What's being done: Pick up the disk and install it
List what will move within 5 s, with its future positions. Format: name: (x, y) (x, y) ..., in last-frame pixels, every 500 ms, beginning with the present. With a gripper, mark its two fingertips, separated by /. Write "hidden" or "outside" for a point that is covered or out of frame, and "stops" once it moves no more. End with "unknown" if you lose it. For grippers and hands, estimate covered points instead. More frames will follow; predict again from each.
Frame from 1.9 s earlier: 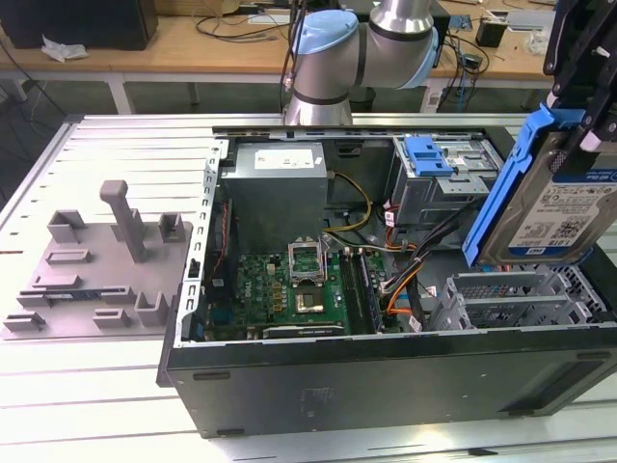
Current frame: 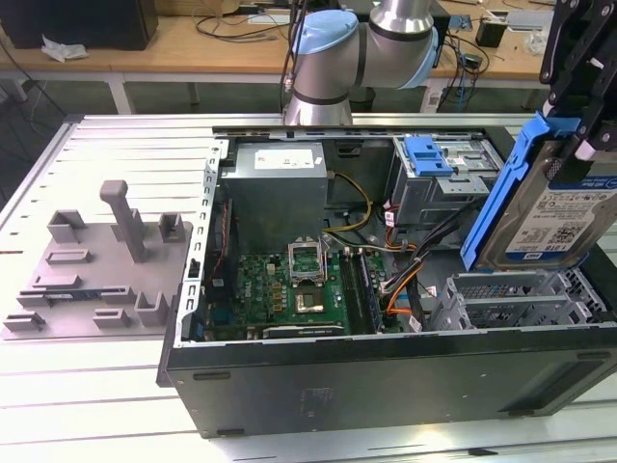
hard drive in blue caddy: (557, 197) (557, 199) (556, 201) (556, 202) (555, 204) (554, 206) (554, 208) (553, 209) (553, 211) (552, 212) (550, 217)
gripper: (539, 157)/(555, 180) (539, 159)/(555, 182) (538, 161)/(554, 184) (537, 164)/(553, 187) (537, 165)/(553, 188) (536, 167)/(552, 190) (535, 169)/(551, 193) (535, 171)/(550, 194) (534, 173)/(550, 196) stops

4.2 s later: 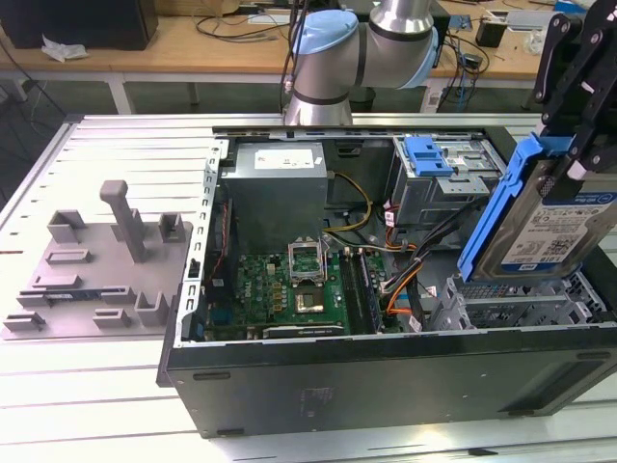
hard drive in blue caddy: (552, 211) (552, 213) (549, 218) (548, 221) (547, 223) (546, 226) (544, 230) (542, 233) (541, 236) (539, 240) (537, 243)
gripper: (534, 173)/(549, 197) (533, 175)/(548, 199) (531, 180)/(546, 203) (530, 183)/(545, 207) (529, 185)/(544, 209) (529, 188)/(543, 212) (527, 191)/(542, 215) (525, 196)/(539, 220) (523, 200)/(537, 223) (521, 205)/(534, 229) (519, 209)/(532, 232)

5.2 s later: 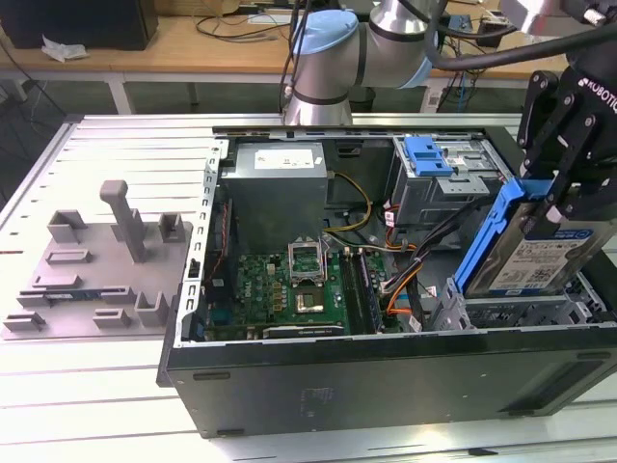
hard drive in blue caddy: (536, 244) (534, 247) (532, 251) (530, 254) (527, 258) (526, 260) (524, 262) (523, 264) (507, 289) (492, 313) (492, 313)
gripper: (518, 210)/(532, 234) (516, 214)/(529, 238) (514, 219)/(527, 242) (511, 223)/(524, 246) (509, 227)/(521, 250) (507, 231)/(519, 254) (505, 233)/(517, 257) (504, 235)/(516, 258) (503, 232)/(518, 261) stops

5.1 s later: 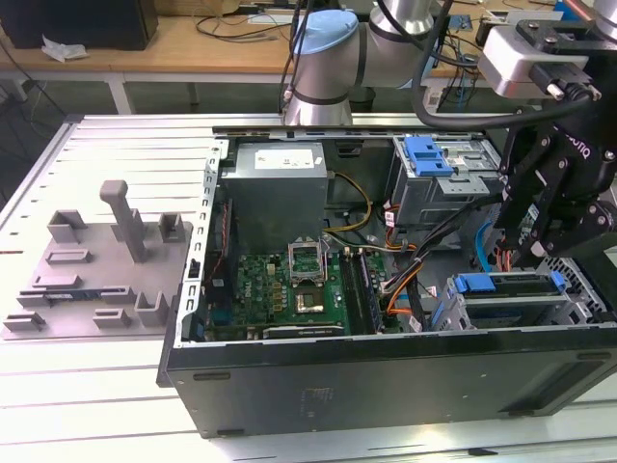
gripper: (501, 229)/(519, 264) (501, 230)/(519, 264) (501, 230)/(519, 264) (498, 225)/(516, 258) (498, 225)/(517, 255) (498, 225)/(519, 252) (501, 225)/(523, 249) (500, 220)/(524, 241) (504, 218)/(527, 237) (506, 215)/(526, 235) (502, 204)/(522, 221)

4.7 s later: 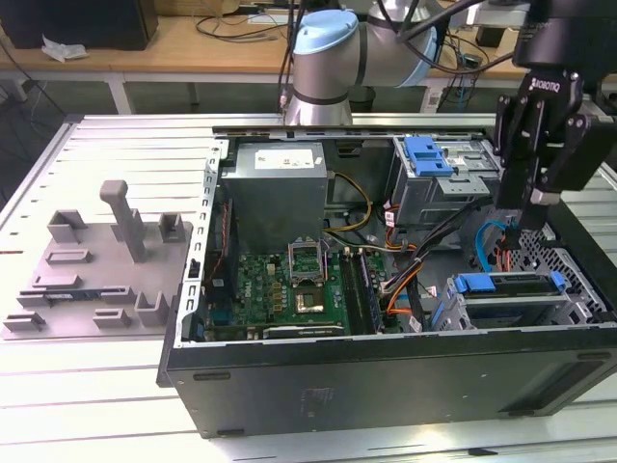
gripper: (505, 212)/(525, 231) (503, 202)/(522, 218) (513, 200)/(533, 216) (523, 199)/(543, 215) (532, 197)/(552, 212) (535, 193)/(554, 208) (535, 190)/(552, 204) (532, 186)/(548, 199) (528, 189)/(543, 201) (525, 193)/(539, 205) (521, 197)/(534, 209)

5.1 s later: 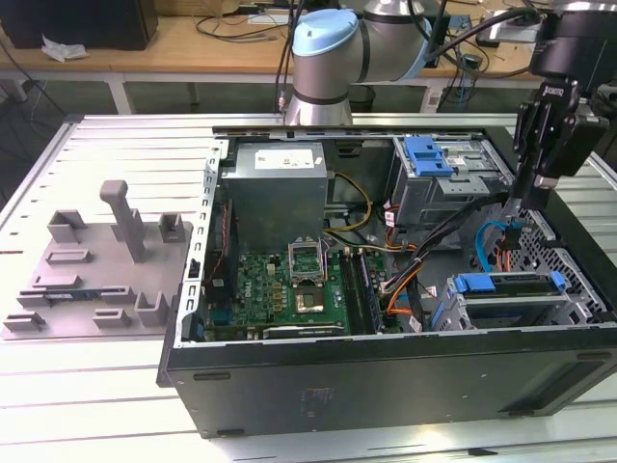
gripper: (520, 197)/(533, 210) (520, 201)/(531, 211) (520, 204)/(529, 213) (524, 206)/(535, 215) (521, 208)/(531, 216) (520, 210)/(530, 217) (518, 213)/(529, 220) (516, 216)/(527, 223) stops

